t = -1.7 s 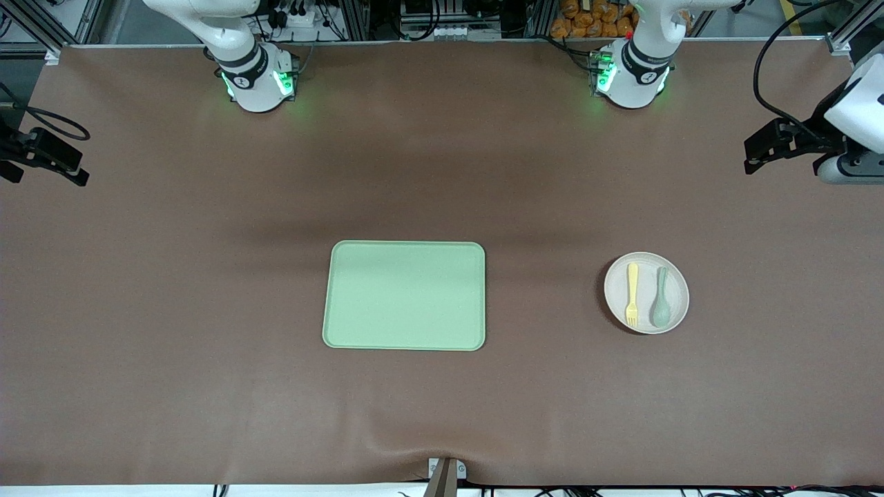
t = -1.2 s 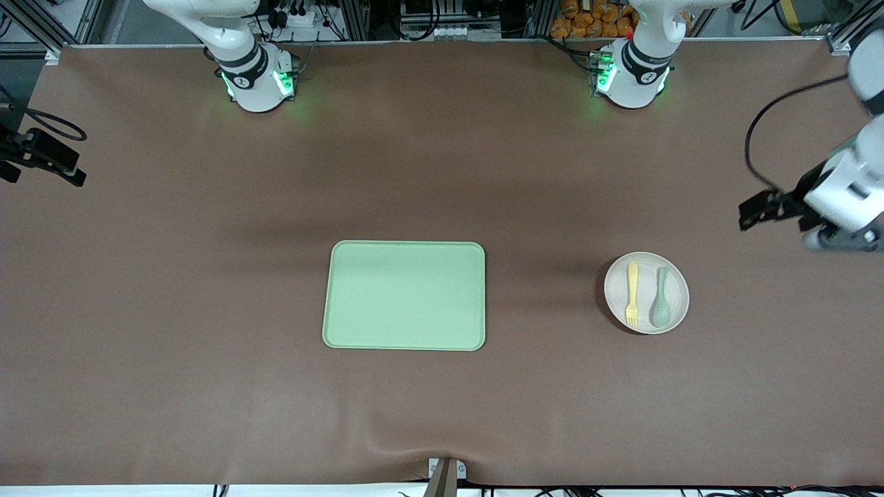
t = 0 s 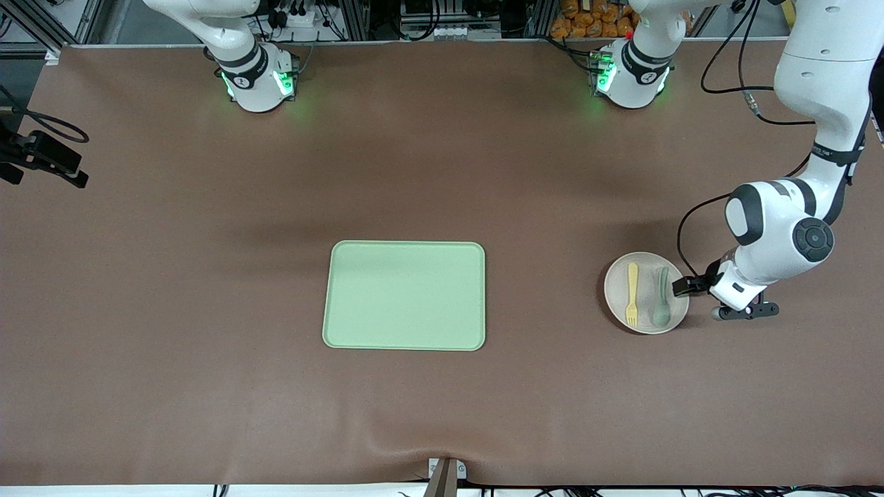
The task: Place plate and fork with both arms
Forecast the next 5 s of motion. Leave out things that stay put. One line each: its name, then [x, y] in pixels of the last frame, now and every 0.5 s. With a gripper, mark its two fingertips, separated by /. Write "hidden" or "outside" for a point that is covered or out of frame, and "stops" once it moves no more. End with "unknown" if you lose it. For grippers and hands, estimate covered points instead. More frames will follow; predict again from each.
round beige plate: [646, 293] [646, 295] [646, 297] [638, 302] [606, 303] [554, 297] [499, 291] [455, 289] [439, 288] [430, 287] [431, 290]
yellow fork: [633, 294] [633, 298] [634, 301] [625, 306] [594, 308] [542, 302] [488, 297] [445, 294] [430, 292] [421, 291] [421, 294]
grey-green spoon: [662, 297] [662, 299] [663, 300] [655, 303] [625, 302] [573, 295] [519, 291] [475, 290] [458, 289] [449, 288] [450, 291]
robot's left gripper: [677, 292]/[708, 289] [681, 293]/[691, 291] [684, 293]/[686, 292] [675, 294]/[676, 294] [651, 294]/[652, 294] [597, 285]/[599, 285] [538, 278]/[540, 278] [491, 282]/[493, 282] [477, 280]/[479, 280] [468, 279]/[469, 279] [466, 282]/[470, 282]
robot's right gripper: [22, 179]/[83, 182] [24, 179]/[84, 182] [24, 178]/[84, 181] [24, 178]/[85, 181] [24, 178]/[85, 181] [23, 178]/[84, 181] [14, 185]/[74, 190] [10, 185]/[70, 190] [29, 195]/[87, 199] [51, 205]/[107, 207] [81, 220]/[132, 220]

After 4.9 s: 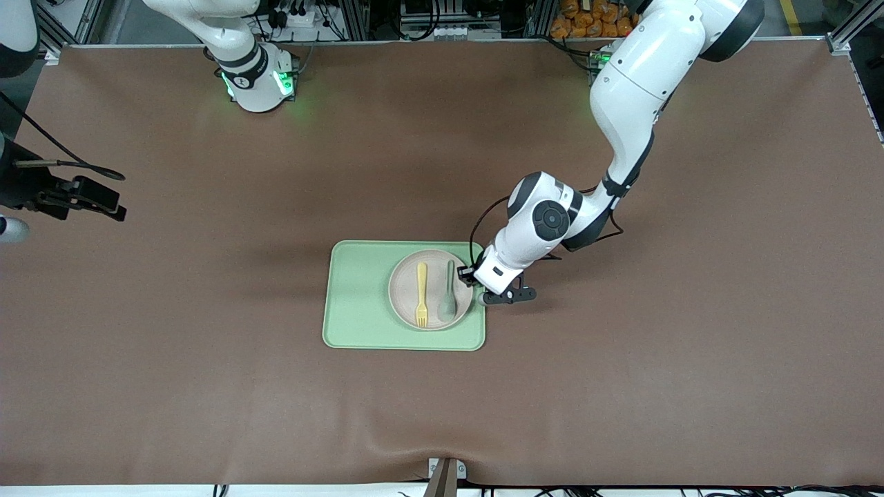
robot's left gripper: [467, 282]/[469, 282] [454, 290]/[477, 287] [475, 298]/[514, 295] [554, 285]/[599, 276] [669, 223]/[724, 216] [720, 175]/[777, 168] [732, 161]/[790, 153] stops
robot's right gripper: [69, 214]/[122, 215] [136, 249]/[184, 249] [222, 291]/[268, 288] [312, 318]/[353, 316] [373, 308]/[408, 306] [392, 301]/[421, 296] [404, 299]/[428, 294] [411, 296]/[433, 291] [417, 296]/[430, 293] [421, 296]/[427, 295] [415, 294]/[421, 293]

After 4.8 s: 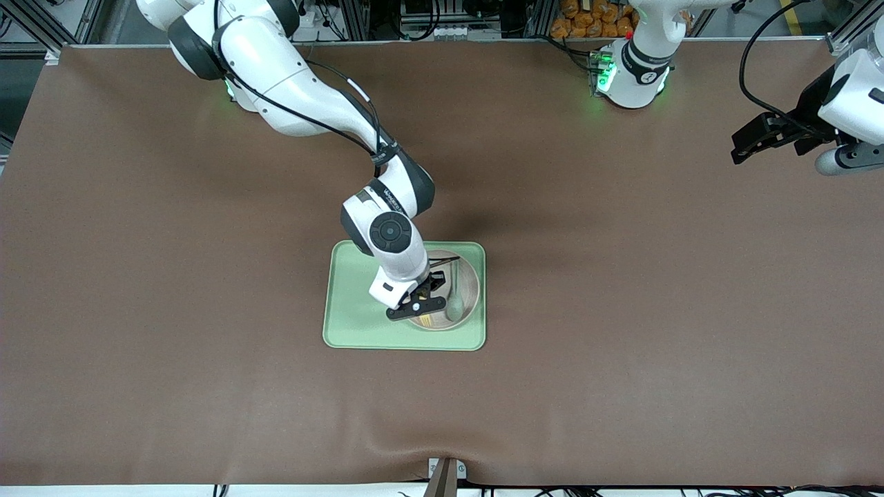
yellow fork: [424, 294] [410, 297] [371, 312] [348, 311] stops
robot's right gripper: [418, 295]/[424, 294] [408, 296]/[414, 295] [367, 315]/[373, 315] [347, 310]/[352, 310] [352, 304]/[358, 304] [344, 299]/[364, 298] [307, 300]/[346, 300] [225, 303]/[266, 308] [148, 282]/[191, 286] [66, 238]/[117, 242] [53, 188]/[106, 193]

